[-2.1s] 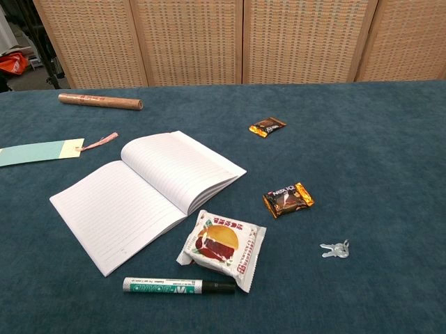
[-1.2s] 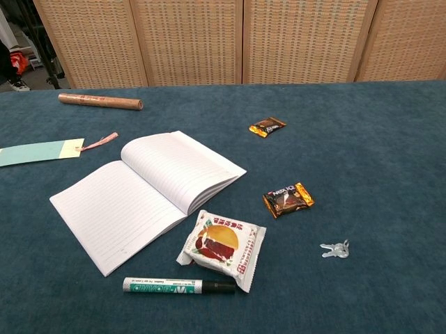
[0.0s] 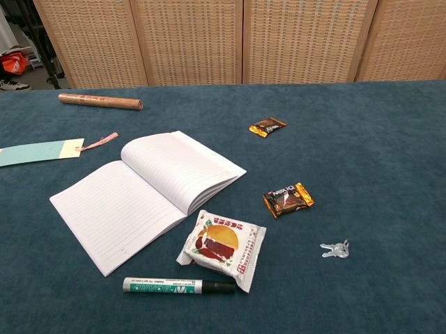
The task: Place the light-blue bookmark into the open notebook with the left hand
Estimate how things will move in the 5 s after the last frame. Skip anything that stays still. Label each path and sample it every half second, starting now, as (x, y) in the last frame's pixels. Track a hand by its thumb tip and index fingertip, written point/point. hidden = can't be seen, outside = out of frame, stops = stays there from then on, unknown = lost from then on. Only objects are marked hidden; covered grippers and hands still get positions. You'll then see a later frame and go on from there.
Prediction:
left robot hand: outside outside outside (0, 137)/(14, 112) (2, 144)/(17, 119) (5, 148)/(19, 122) (6, 152)/(20, 125) (3, 155)/(17, 127) (6, 160)/(21, 132) (13, 166)/(30, 137) (14, 169)/(32, 142)

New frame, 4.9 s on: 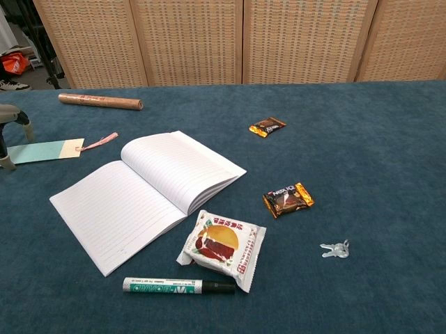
light-blue bookmark: (31, 153) (31, 153) (31, 153) (33, 146) (37, 133) (49, 121) (67, 137) (99, 157) (125, 169) (124, 177) (123, 183)
left robot hand: (14, 168)/(32, 141) (15, 170)/(33, 143) (17, 169)/(33, 143) (18, 161)/(34, 138) (20, 147)/(36, 126) (30, 135)/(53, 112) (45, 150)/(78, 126) (77, 167)/(111, 144) (103, 178)/(137, 156) (101, 185)/(136, 163) (100, 190)/(135, 169)

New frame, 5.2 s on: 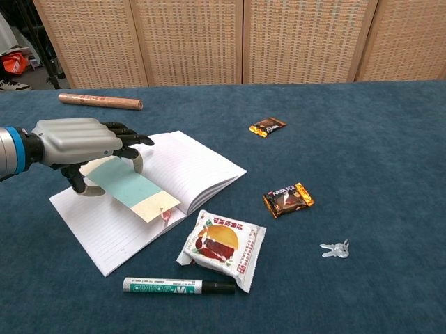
light-blue bookmark: (126, 185) (129, 187) (134, 189) (136, 191) (133, 193) (134, 195) stops
left robot hand: (104, 192)/(139, 172) (105, 194)/(141, 174) (110, 196)/(145, 175) (111, 196)/(150, 171) (106, 184)/(153, 147) (96, 185)/(146, 141) (72, 207)/(125, 162) (74, 217)/(125, 174) (75, 222)/(126, 180) (75, 227)/(127, 186) (76, 224)/(128, 182)

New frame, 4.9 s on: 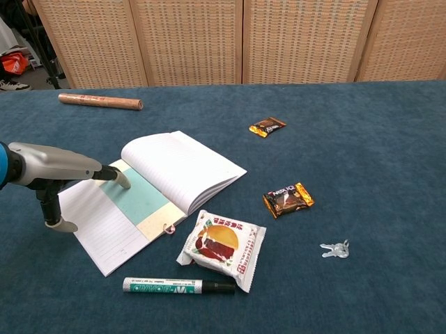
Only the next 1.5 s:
left robot hand: (77, 229)/(129, 187) (75, 204)/(126, 160) outside outside

